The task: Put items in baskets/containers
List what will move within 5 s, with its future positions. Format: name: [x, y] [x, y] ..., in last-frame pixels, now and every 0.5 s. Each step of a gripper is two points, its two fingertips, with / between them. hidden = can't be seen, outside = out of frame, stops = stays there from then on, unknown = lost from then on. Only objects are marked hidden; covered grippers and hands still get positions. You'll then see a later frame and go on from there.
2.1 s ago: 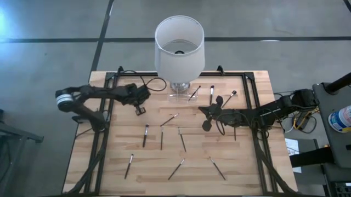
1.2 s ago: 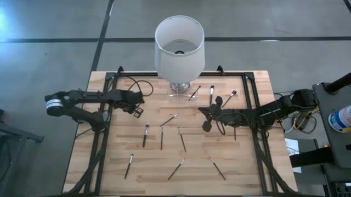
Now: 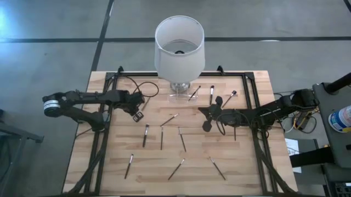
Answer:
thin black makeup brush: [144, 107] [157, 111] [171, 116] stops
thin black makeup brush: [169, 120] [169, 120] [169, 121] [170, 123] [171, 124] [172, 124] [172, 124] [172, 124] [173, 124] [175, 124] [176, 125]
robot's left gripper: [135, 108]/[136, 110] [144, 109]/[146, 110] [155, 116]/[155, 116] [162, 117]/[164, 119] [167, 121]/[169, 123] [168, 122]/[169, 124] [170, 122]/[171, 125] [169, 120]/[171, 122] [165, 121]/[167, 124] [161, 122]/[162, 124] [160, 123]/[160, 123]

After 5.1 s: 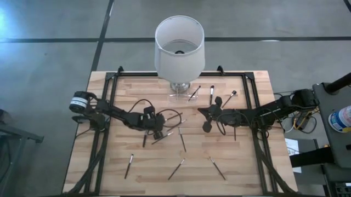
thin black makeup brush: [172, 118] [170, 117] [170, 116] [171, 116] [172, 117] [179, 113] [180, 98] [180, 90] [179, 91] [177, 94] [177, 97]
robot's left gripper: [160, 123]/[160, 123] [160, 119]/[160, 119] [161, 119]/[161, 119] [161, 120]/[161, 120] [161, 118]/[161, 118] [154, 113]/[155, 114] [150, 113]/[150, 114] [150, 114]/[150, 115] [150, 114]/[150, 115] [150, 114]/[150, 115] [151, 117]/[151, 118]
robot's right gripper: [198, 109]/[198, 109] [187, 115]/[188, 113] [173, 120]/[174, 115] [170, 119]/[170, 116] [173, 117]/[173, 117] [177, 112]/[177, 111] [179, 95]/[179, 94] [181, 85]/[181, 85] [179, 85]/[179, 84] [179, 85]/[180, 84] [179, 91]/[179, 91]

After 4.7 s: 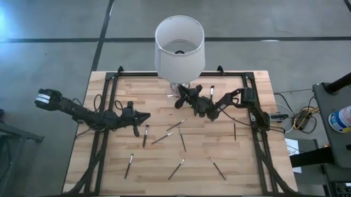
thick black makeup brush: [145, 136] hidden hidden hidden hidden [145, 136] [145, 136] [145, 136] [146, 131] [147, 114] [153, 105]
robot's left gripper: [150, 114]/[150, 115] [152, 118]/[152, 118] [158, 130]/[158, 130] [153, 133]/[154, 134] [145, 129]/[146, 130] [145, 128]/[146, 130] [145, 128]/[146, 129] [144, 127]/[145, 129] [145, 125]/[146, 126] [152, 112]/[153, 113] [157, 92]/[158, 93]
robot's right gripper: [178, 86]/[179, 85] [181, 101]/[181, 101] [188, 120]/[188, 120] stops

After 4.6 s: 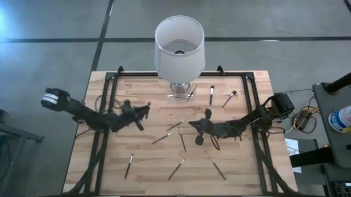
thick black makeup brush: [148, 111] [154, 103] [161, 96] [167, 89] [169, 89] [172, 91] stops
robot's left gripper: [149, 106]/[149, 107] [160, 92]/[160, 92] [167, 88]/[168, 88] [168, 83]/[169, 83] [170, 81]/[171, 82] [174, 83]/[174, 84] [173, 81]/[174, 82] [163, 87]/[163, 87] [150, 100]/[150, 100] stops
robot's right gripper: [188, 122]/[188, 122] [188, 122]/[188, 122] [188, 122]/[188, 122] [188, 123]/[188, 123] [188, 123]/[188, 123] [188, 123]/[188, 123] [188, 123]/[188, 123] [185, 118]/[185, 118] [170, 105]/[170, 105] [171, 94]/[171, 94] [181, 89]/[181, 89]

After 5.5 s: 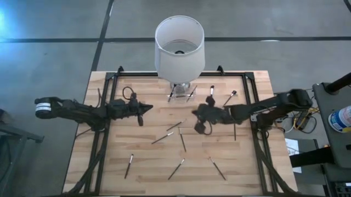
thin black makeup brush: [217, 169] [217, 169] [217, 169] [217, 169] [217, 169] hidden hidden [189, 109] [193, 87] [190, 90] [189, 92]
robot's right gripper: [193, 113]/[193, 113] [209, 146]/[210, 145] [210, 162]/[213, 158] [210, 162]/[213, 158] [212, 160]/[213, 159] [212, 159]/[213, 159] [196, 143]/[196, 142] [189, 100]/[189, 100] [195, 82]/[195, 82] [190, 84]/[191, 83] [190, 85]/[193, 83]

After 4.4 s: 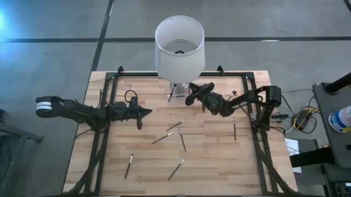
thin black makeup brush: [162, 138] [162, 138] [162, 138] [162, 138] [162, 138] [164, 140] [170, 147] stops
robot's left gripper: [152, 111]/[152, 111] [152, 111]/[152, 111] [154, 119]/[154, 119] [155, 128]/[156, 129] [166, 131]/[166, 134] [169, 130]/[170, 134] [171, 131]/[172, 134] [175, 136]/[176, 139] [177, 137]/[178, 140] [178, 139]/[180, 142] [175, 140]/[175, 142]
robot's right gripper: [190, 84]/[190, 83] [190, 84]/[192, 83] [193, 89]/[195, 88] [200, 102]/[200, 102] stops

